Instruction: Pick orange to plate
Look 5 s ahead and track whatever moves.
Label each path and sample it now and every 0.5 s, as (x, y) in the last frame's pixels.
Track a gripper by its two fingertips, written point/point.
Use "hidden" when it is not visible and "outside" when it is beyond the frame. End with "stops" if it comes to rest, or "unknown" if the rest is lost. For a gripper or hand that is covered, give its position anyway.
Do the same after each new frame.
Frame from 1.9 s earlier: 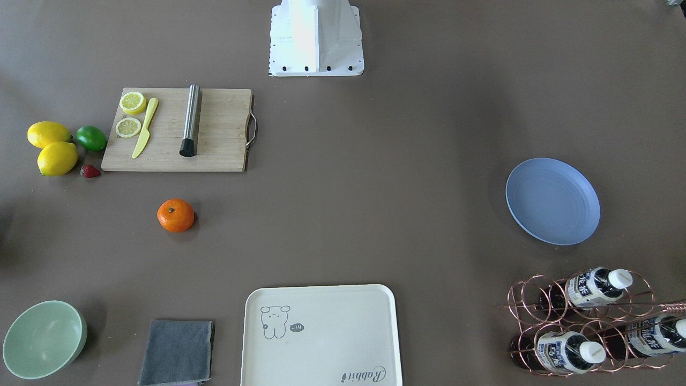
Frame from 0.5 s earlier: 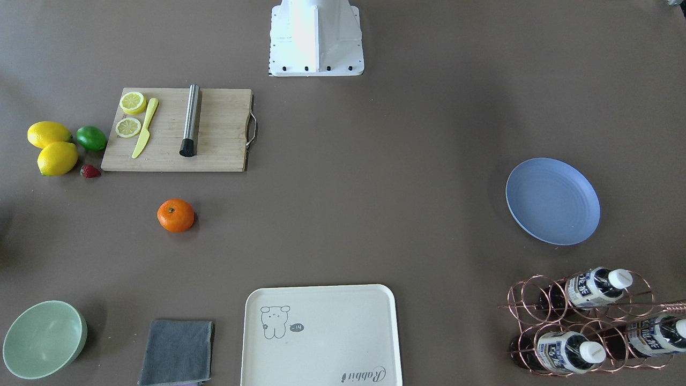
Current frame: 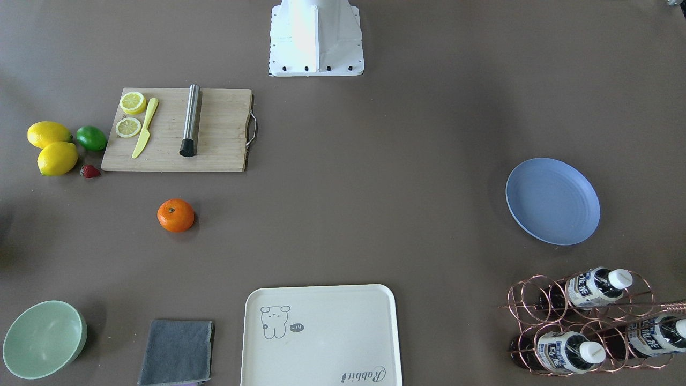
blue plate: (552, 202) (552, 202) (552, 202) (552, 202) (552, 202) (552, 202) (546, 197) (540, 192) (533, 187) (495, 185) (415, 176)
robot's left gripper: outside outside (673, 196)/(636, 190) (625, 197)/(593, 190) (609, 196)/(578, 189) (603, 196)/(582, 192) (595, 196)/(587, 194) (588, 197)/(586, 196) (583, 189)/(581, 189) (525, 181)/(524, 181) (435, 167)/(434, 167)
robot's right gripper: outside outside outside outside outside outside outside outside outside (55, 218)/(6, 218) (105, 218)/(57, 219)

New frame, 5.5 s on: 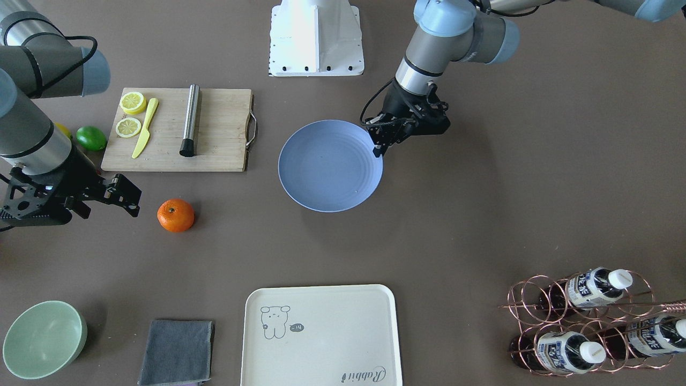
blue plate: (330, 165) (311, 173) (311, 176) stops
orange: (176, 216) (176, 216) (176, 216) (176, 216) (176, 216) (181, 217) (190, 219) (215, 214) (257, 200) (282, 191) (293, 185)
robot's left gripper: (369, 155)/(368, 155) (355, 162)/(353, 162) (363, 160)/(345, 162) (379, 162)/(344, 164) (382, 164)/(347, 167) (382, 165)/(347, 167) (388, 168)/(353, 171) (435, 189)/(397, 189) (493, 196)/(452, 198) (554, 194)/(510, 192) (592, 192)/(546, 189)
robot's right gripper: (141, 214)/(96, 216) (158, 210)/(114, 211) (167, 209)/(124, 210) (185, 218)/(143, 218) (194, 220)/(154, 220) (195, 222)/(156, 222) (201, 225)/(168, 226) (234, 223)/(200, 226) (278, 207)/(245, 211) (313, 185)/(282, 190) (332, 182)/(302, 186)

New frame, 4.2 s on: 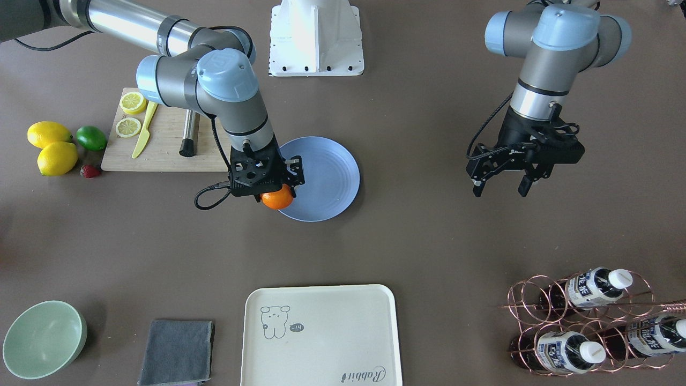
orange: (277, 194) (287, 188) (298, 182) (309, 176) stops
robot's left gripper: (521, 196)/(479, 197) (576, 195)/(531, 192) (604, 191)/(558, 187) (621, 189)/(574, 185) outside/(660, 166) outside outside outside outside stops
robot's right gripper: (295, 197)/(263, 202) (325, 181)/(295, 186) (332, 182)/(302, 186) (328, 182)/(291, 186) (310, 170)/(268, 172) (220, 177)/(171, 180) (21, 189)/outside outside outside outside outside

